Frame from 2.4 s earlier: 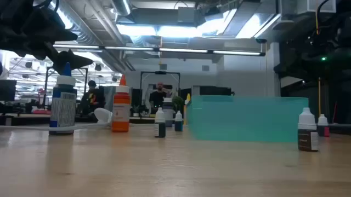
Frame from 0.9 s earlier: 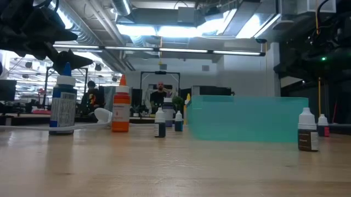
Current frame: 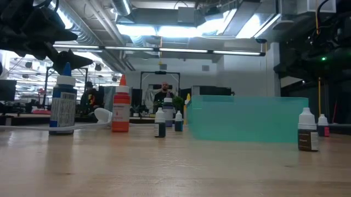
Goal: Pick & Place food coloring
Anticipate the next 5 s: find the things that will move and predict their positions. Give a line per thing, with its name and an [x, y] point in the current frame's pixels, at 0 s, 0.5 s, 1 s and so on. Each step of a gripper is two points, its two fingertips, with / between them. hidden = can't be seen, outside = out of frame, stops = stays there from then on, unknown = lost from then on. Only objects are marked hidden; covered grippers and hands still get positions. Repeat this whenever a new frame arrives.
robot's left gripper: [93, 64]/[80, 41] [93, 64]/[80, 41] [93, 64]/[80, 41] [93, 64]/[80, 41] [93, 64]/[80, 41] [93, 64]/[81, 42] [98, 44]/[91, 21] [117, 17]/outside [147, 8]/outside [171, 15]/[179, 0] [175, 38]/[178, 20]

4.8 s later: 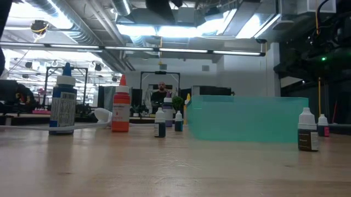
small dark dropper bottle with white cap: [160, 123] [160, 123] [160, 123] [160, 123] [160, 123] [160, 123] [159, 122] [159, 121] [159, 105] [169, 79] [185, 53]
robot's left gripper: [175, 26]/[181, 10] [174, 50]/[174, 36] [168, 75]/[164, 67] [167, 97]/[165, 95] [164, 121]/[162, 123] [163, 124]/[161, 127] [159, 125]/[159, 126] [158, 125]/[157, 126] [160, 111]/[160, 111] [159, 79]/[159, 77] [186, 59]/[187, 56]

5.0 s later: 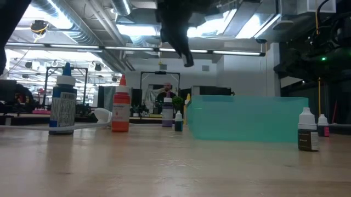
small dark dropper bottle with white cap: [185, 53] [207, 76] [206, 98] [204, 112] [204, 119] [204, 121] stops
robot's left gripper: [186, 59]/[187, 56] [203, 80]/[205, 78] [199, 102]/[201, 101] [199, 120]/[201, 120] [199, 121]/[201, 121] [202, 115]/[205, 114] [204, 90]/[208, 86] [186, 76]/[188, 73] [186, 69]/[187, 62] [173, 72]/[172, 66] [168, 94]/[164, 93]

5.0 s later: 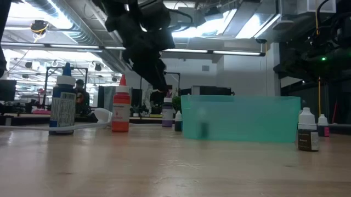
small blue dropper bottle with white cap: [179, 121] [179, 121] [179, 121] [179, 121] [177, 118] [175, 108] [167, 80] [161, 67] [189, 67] [213, 71] [221, 90]
robot's left gripper: [168, 94]/[164, 93] [172, 111]/[169, 111] [181, 116]/[179, 117] [183, 121]/[181, 122] [182, 122]/[181, 122] [177, 110]/[177, 110] [169, 79]/[169, 78] [158, 69]/[157, 68] [188, 63]/[188, 61] [217, 76]/[218, 75] [231, 97]/[233, 95]

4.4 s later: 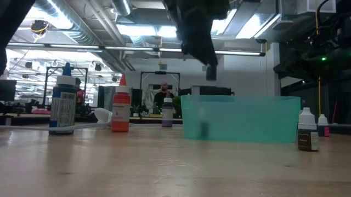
small blue dropper bottle with white cap: [212, 67] [220, 86] [228, 106] [224, 116] [223, 118] [222, 120] [220, 122] [218, 124] stops
robot's left gripper: [214, 70]/[215, 68] [231, 91]/[233, 89] [232, 115]/[234, 115] [225, 119]/[227, 118] [225, 121]/[227, 120] [223, 122]/[226, 121] [223, 122]/[226, 121] [219, 111]/[222, 109] [222, 69]/[224, 64] [194, 58]/[206, 50] [159, 49]/[169, 46]

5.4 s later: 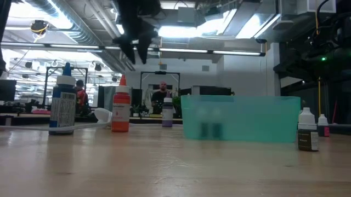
red food coloring squeeze bottle: hidden hidden hidden hidden hidden hidden [116, 77] [129, 67] [157, 66] [181, 72] [192, 79]
robot's left gripper: [135, 64]/[145, 65] [127, 80]/[138, 80] [121, 95]/[132, 96] [123, 101]/[132, 101] [124, 102]/[130, 103] [125, 92]/[130, 92] [116, 71]/[121, 70] [131, 62]/[135, 60] [160, 59]/[164, 57] [184, 65]/[189, 63] [194, 81]/[199, 80]

